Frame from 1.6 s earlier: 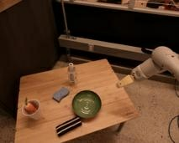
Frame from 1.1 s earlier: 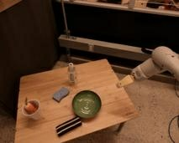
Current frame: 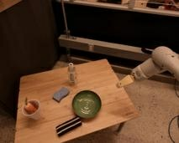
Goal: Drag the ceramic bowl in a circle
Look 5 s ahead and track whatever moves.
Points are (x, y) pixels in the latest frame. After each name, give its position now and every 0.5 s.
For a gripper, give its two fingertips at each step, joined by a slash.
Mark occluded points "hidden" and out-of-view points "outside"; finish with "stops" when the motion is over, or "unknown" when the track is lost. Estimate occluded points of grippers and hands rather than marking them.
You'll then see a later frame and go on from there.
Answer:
robot's right gripper: (117, 86)/(128, 81) (117, 86)/(128, 81) (116, 84)/(127, 81) (105, 86)/(119, 86) (95, 94)/(109, 93) (89, 100)/(102, 98) (93, 96)/(104, 94) (93, 96)/(104, 95) (92, 93)/(103, 92) (91, 99)/(99, 97) (91, 102)/(99, 100)

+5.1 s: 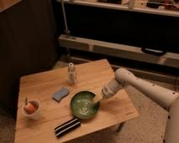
green ceramic bowl: (85, 105) (83, 106) (82, 106) (83, 104) (84, 96) (87, 97) (96, 95) (104, 98) (105, 107) (96, 111) (88, 108)
black cloth with white stripes: (67, 128) (66, 129) (66, 130) stops
robot's right gripper: (91, 102)/(99, 101) (89, 102)/(96, 101) (92, 102)/(93, 102) (93, 94)/(93, 94) (93, 88)/(94, 87) (96, 90)/(97, 90) (106, 88)/(107, 88) (114, 93)/(115, 92) (115, 99)/(116, 99) (105, 102)/(106, 101) (95, 99)/(95, 98)

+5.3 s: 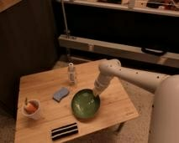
green ceramic bowl: (86, 104) (87, 90) (96, 89) (104, 95) (105, 107) (101, 113) (87, 108) (82, 101) (94, 92) (111, 93) (116, 103)
black cloth with white stripes: (65, 131) (65, 131) (65, 131) (65, 131) (65, 131) (64, 132) (62, 132) stops
robot's right gripper: (94, 94)/(95, 93) (96, 83)/(97, 83) (106, 84)/(107, 84) (119, 89)/(119, 89) (118, 100)/(118, 99) (107, 107)/(108, 107) (90, 100)/(91, 99) (89, 92)/(90, 91) (104, 87)/(105, 86) (121, 89)/(122, 89) (127, 95)/(128, 94)

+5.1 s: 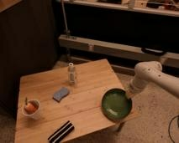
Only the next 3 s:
green ceramic bowl: (117, 105) (104, 111) (96, 104) (89, 98) (92, 92) (103, 94) (110, 98)
robot's right gripper: (126, 97)/(127, 96) (111, 101)/(112, 100) (98, 99)/(98, 98) (93, 91)/(94, 90) (99, 83)/(100, 83) (113, 87)/(114, 86) (119, 95)/(120, 95)

